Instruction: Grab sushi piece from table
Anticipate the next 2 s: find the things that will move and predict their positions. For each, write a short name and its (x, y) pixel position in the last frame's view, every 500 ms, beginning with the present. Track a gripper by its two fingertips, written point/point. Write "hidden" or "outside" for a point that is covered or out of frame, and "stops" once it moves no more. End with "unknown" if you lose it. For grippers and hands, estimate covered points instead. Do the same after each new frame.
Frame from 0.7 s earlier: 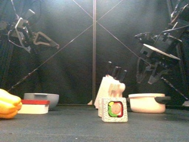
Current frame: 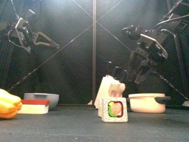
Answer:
right gripper: (129, 81)/(137, 83) (115, 84)/(120, 86) (108, 91)/(112, 93) (106, 102)/(109, 101) (105, 109)/(108, 107)

